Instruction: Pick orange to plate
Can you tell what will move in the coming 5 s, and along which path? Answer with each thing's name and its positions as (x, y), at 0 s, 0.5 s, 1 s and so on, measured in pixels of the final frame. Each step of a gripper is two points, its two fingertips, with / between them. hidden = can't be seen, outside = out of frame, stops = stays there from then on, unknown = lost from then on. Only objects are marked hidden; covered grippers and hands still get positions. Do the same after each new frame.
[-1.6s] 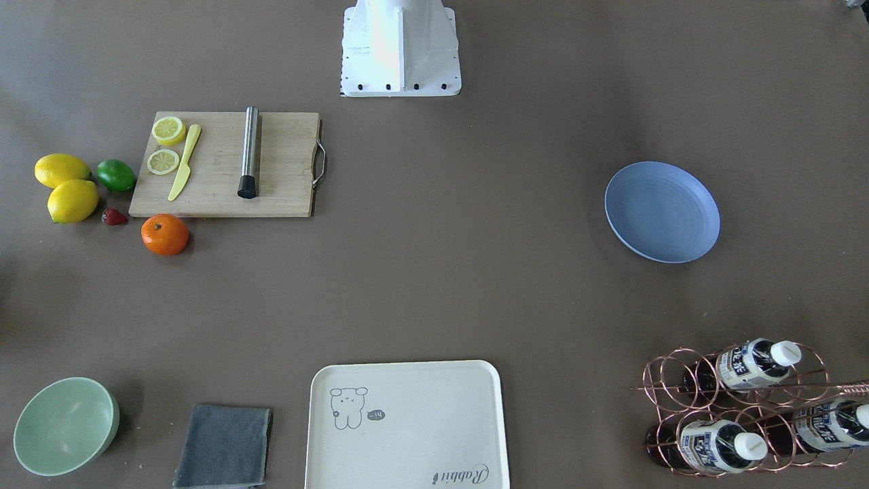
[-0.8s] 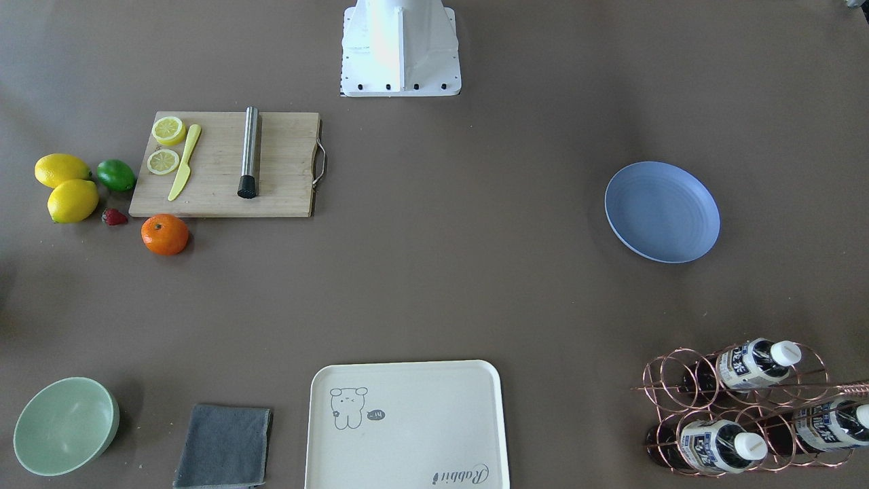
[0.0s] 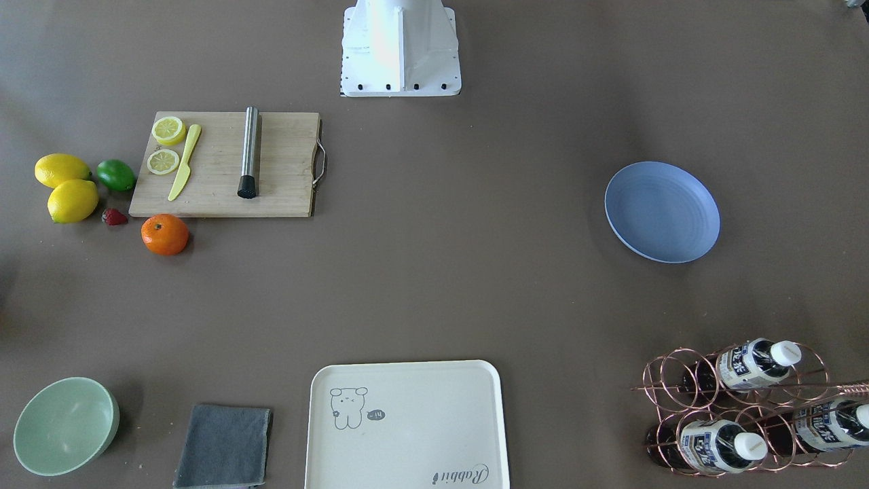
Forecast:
blue plate: (661, 212) (661, 212) (661, 212) (661, 212) (661, 212) (661, 212) (661, 212) (661, 212) (650, 213) (621, 216) (591, 218)
robot's left gripper: outside outside outside outside outside outside (851, 194)/(804, 186) (764, 210)/(723, 205) (724, 220)/(691, 215) (700, 218)/(692, 216) (656, 215)/(654, 215)

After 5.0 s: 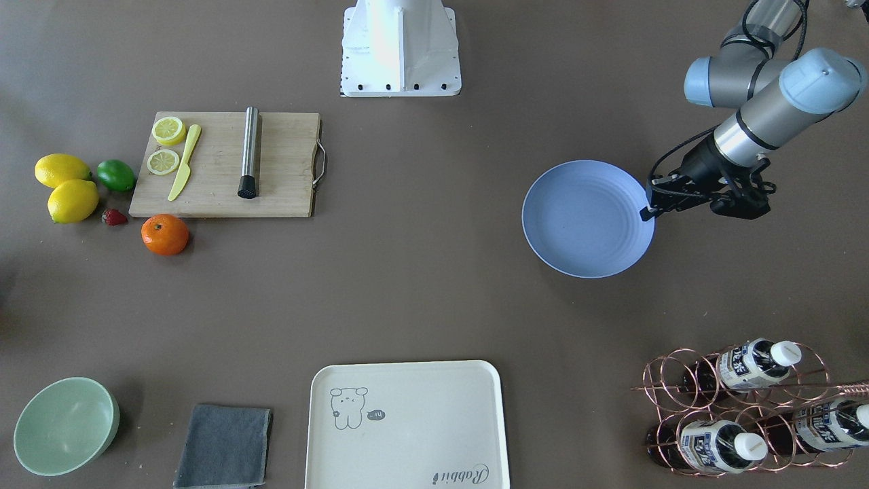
blue plate: (588, 219) (505, 206) (423, 193) (388, 190) stops
orange fruit: (164, 235) (164, 235) (164, 235) (164, 235) (164, 235) (164, 235) (165, 235) (166, 235) (168, 235) (175, 235) (252, 216)
robot's left gripper: (647, 216)/(645, 216) (509, 202)/(507, 202) (442, 178)/(440, 178) (445, 183)/(443, 183) (453, 186)/(442, 186) (465, 186)/(435, 186) (464, 186)/(434, 186) (464, 186)/(433, 186) (463, 185)/(432, 185) (463, 186)/(432, 186) (485, 201)/(454, 201)
robot's right gripper: outside outside (18, 211)/outside (75, 218)/(19, 232) (131, 224)/(77, 235) (166, 232)/(116, 240) (185, 229)/(136, 236) (194, 225)/(146, 233) (191, 227)/(145, 233) (191, 229)/(152, 235) (275, 212)/(235, 217)

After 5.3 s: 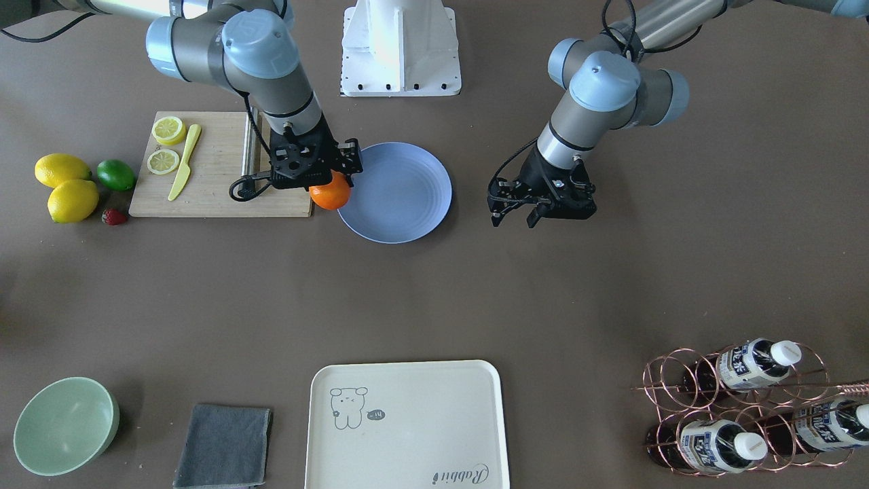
orange fruit: (329, 190) (357, 190) (386, 189) stops
robot's left gripper: (525, 222)/(492, 221) (571, 232)/(538, 231) (573, 231)/(540, 230) (572, 230)/(539, 229) (598, 219)/(565, 217) (726, 205)/(692, 199) outside/(852, 175) outside outside outside outside
robot's right gripper: (347, 185)/(309, 189) (396, 174)/(360, 177) (410, 185)/(375, 190) (414, 181)/(369, 187) (344, 180)/(292, 184) (113, 219)/(51, 232) outside outside outside stops

